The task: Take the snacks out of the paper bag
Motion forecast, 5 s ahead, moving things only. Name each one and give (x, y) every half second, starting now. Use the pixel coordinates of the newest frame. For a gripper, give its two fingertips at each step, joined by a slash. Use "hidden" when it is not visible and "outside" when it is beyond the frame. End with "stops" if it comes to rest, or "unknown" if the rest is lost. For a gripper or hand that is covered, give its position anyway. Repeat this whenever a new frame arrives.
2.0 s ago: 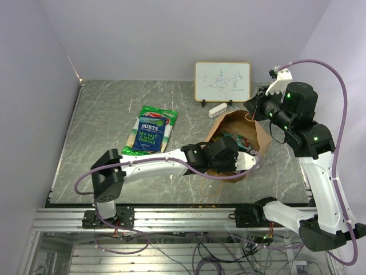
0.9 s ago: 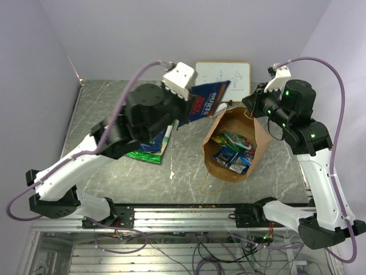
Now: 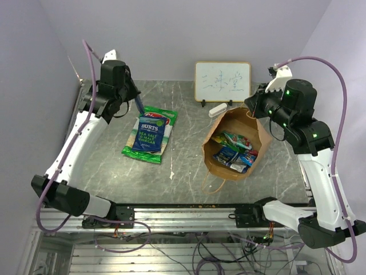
brown paper bag: (236, 144) (234, 148) (234, 147) (235, 146) (235, 147) (234, 148) stops
blue Burts sweet chilli crisp bag: (138, 101) (152, 114) (153, 102) (151, 114) (149, 124) (149, 130) stops
small light-blue candy packet: (247, 158) (248, 160) (248, 160) (247, 159) (245, 161) (243, 161) (243, 162) (242, 163) (241, 163) hidden hidden
robot's left gripper: (138, 89)/(138, 89) (148, 104)/(148, 104) (149, 94)/(149, 94) (143, 110)/(143, 110) (139, 121)/(139, 121) (137, 137)/(138, 135) (136, 147)/(139, 132) (135, 145)/(141, 130) (181, 129)/(196, 127) (232, 156)/(241, 174) (229, 160)/(233, 177)
robot's right gripper: (246, 100)/(246, 100) (246, 106)/(247, 106) (247, 104)/(248, 104) (247, 104)/(248, 104) (245, 103)/(245, 103) (243, 104)/(243, 104) (242, 104)/(243, 104) (240, 107)/(241, 107) stops

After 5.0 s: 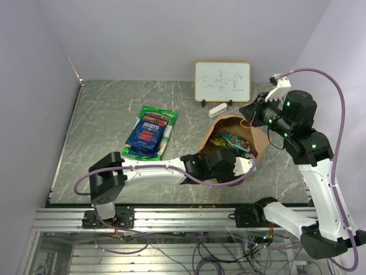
blue Kettle vinegar crisp bag: hidden hidden (240, 156) (227, 160) (205, 131) (173, 117) (162, 106) (161, 112) (166, 98) (161, 94) (157, 114)
robot's left gripper: (229, 161)/(233, 177) (225, 160)/(228, 173) (229, 158)/(229, 158) (224, 140)/(224, 140) (196, 105)/(196, 105) (170, 89)/(170, 89) (152, 87)/(152, 87) (153, 97)/(153, 97) (159, 84)/(159, 84) (158, 86)/(158, 86) (150, 108)/(150, 108)

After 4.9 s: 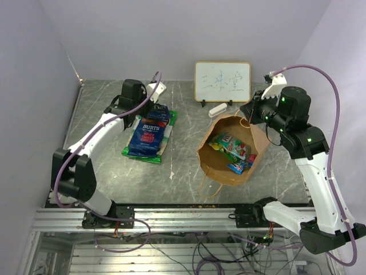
blue Kettle vinegar crisp bag: (158, 113) (154, 125) (151, 132) (150, 134) stops
robot's left gripper: (151, 107)/(151, 107) (149, 128)/(149, 128) (145, 141)/(146, 144) (146, 133)/(153, 143) (164, 125)/(170, 128) (157, 143)/(163, 145) (156, 127)/(167, 131) (216, 140)/(223, 156) (232, 165)/(233, 181) (236, 162)/(237, 178) (237, 164)/(237, 169)

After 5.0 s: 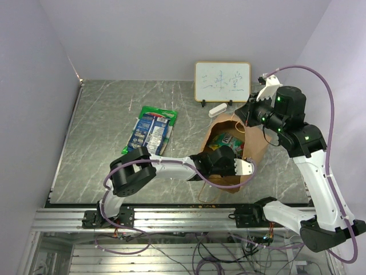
small light-blue candy packet: hidden (242, 165) hidden hidden hidden hidden (248, 159) (236, 144) (210, 129) (173, 91) (147, 80)
robot's left gripper: (237, 165)/(237, 168) (237, 158)/(237, 158) (237, 154)/(239, 171) (233, 150)/(236, 166) (239, 154)/(242, 171) (238, 160)/(238, 160) (238, 150)/(238, 150) (225, 138)/(225, 138) (195, 127)/(195, 127) (160, 94)/(160, 94) (135, 86)/(135, 86)
robot's right gripper: (236, 111)/(236, 111) (237, 110)/(238, 110) (238, 108)/(239, 108) (238, 108)/(239, 108) (237, 108)/(237, 108) (238, 108)/(238, 108) (237, 109)/(238, 108) (238, 107)/(239, 107) (238, 105)/(238, 105) (240, 104)/(240, 104) (235, 104)/(235, 104)

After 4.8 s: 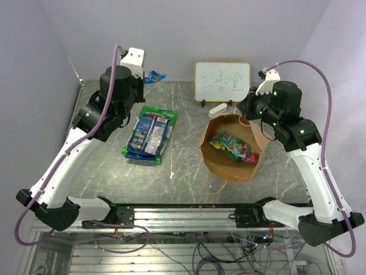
small light-blue candy packet: (152, 77) (140, 88) (148, 98) (149, 102) (153, 98) (162, 103) (163, 110) stops
robot's left gripper: (141, 83)/(141, 83) (129, 95)/(129, 95) (139, 100)/(139, 100) (143, 108)/(143, 108) (140, 100)/(140, 100) (158, 111)/(158, 111) (159, 115)/(161, 113) (143, 111)/(153, 105) (154, 123)/(165, 120) (182, 143)/(196, 144) (201, 159)/(221, 170)
robot's right gripper: (238, 104)/(238, 104) (232, 103)/(233, 103) (231, 104)/(232, 104) (230, 105)/(231, 105) (228, 106)/(229, 106) (228, 107)/(229, 107) (228, 107)/(228, 107) (227, 108)/(228, 108) (226, 108)/(227, 108) (220, 111)/(221, 111) (220, 113)/(221, 112)

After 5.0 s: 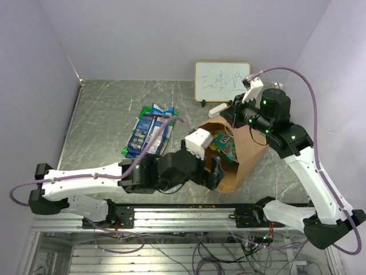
teal Fox's candy bag: (227, 146) (226, 145) (226, 145) (228, 147) (230, 149) (232, 150) (231, 153) (227, 155) (222, 162) (212, 144) (191, 130)
robot's left gripper: (205, 160)/(224, 172) (218, 158)/(236, 175) (227, 161)/(230, 164) (213, 150)/(220, 158) (218, 141)/(225, 150) (217, 138)/(228, 148) (219, 147)/(220, 148) (216, 147)/(216, 147) (213, 155)/(213, 155) (204, 134)/(204, 134) (176, 107)/(176, 107)
robot's right gripper: (221, 112)/(221, 112) (225, 111)/(226, 111) (225, 113)/(225, 113) (227, 108)/(228, 108) (227, 108)/(228, 107) (227, 107)/(227, 106) (227, 106)/(227, 105) (227, 105)/(227, 105) (225, 107)/(226, 107) stops

